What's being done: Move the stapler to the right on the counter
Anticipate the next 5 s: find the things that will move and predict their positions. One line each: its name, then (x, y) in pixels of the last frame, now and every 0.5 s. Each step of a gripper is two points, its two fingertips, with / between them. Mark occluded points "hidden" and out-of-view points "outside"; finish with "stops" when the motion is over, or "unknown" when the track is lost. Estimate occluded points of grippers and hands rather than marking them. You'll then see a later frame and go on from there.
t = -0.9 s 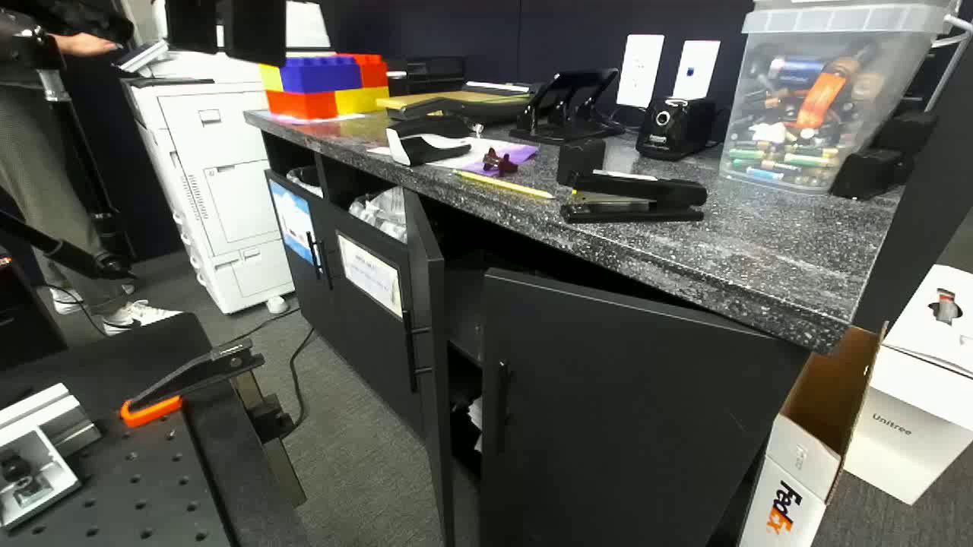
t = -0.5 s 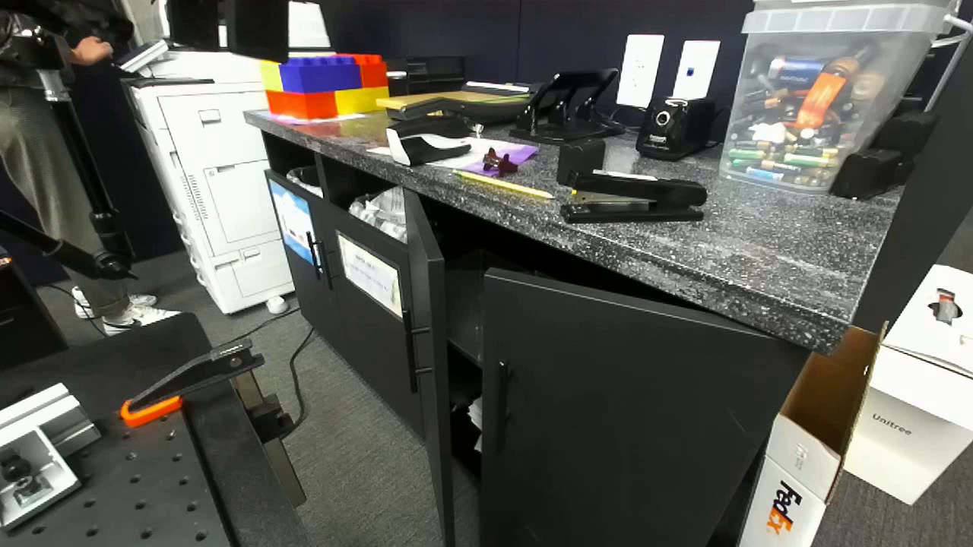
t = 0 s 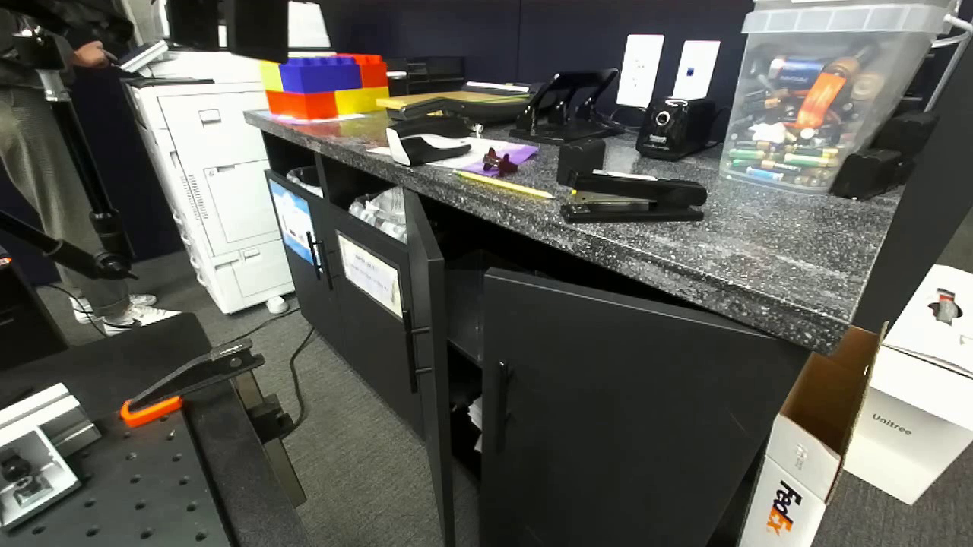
black stapler: (632, 198) (632, 198) (632, 198) (632, 198) (632, 198) (632, 198) (635, 199) (681, 198) (816, 237) (806, 252) (797, 254)
black robot gripper: (193, 49)/(258, 61) (304, 89)/(381, 109) (431, 116)/(512, 133) (560, 143)/(644, 155) (591, 158)/(665, 167) (598, 175)/(657, 189) (620, 195)/(645, 210) (669, 196)/(685, 211) (806, 237)/(834, 258) (802, 247)/(832, 266) (753, 222)/(821, 250)

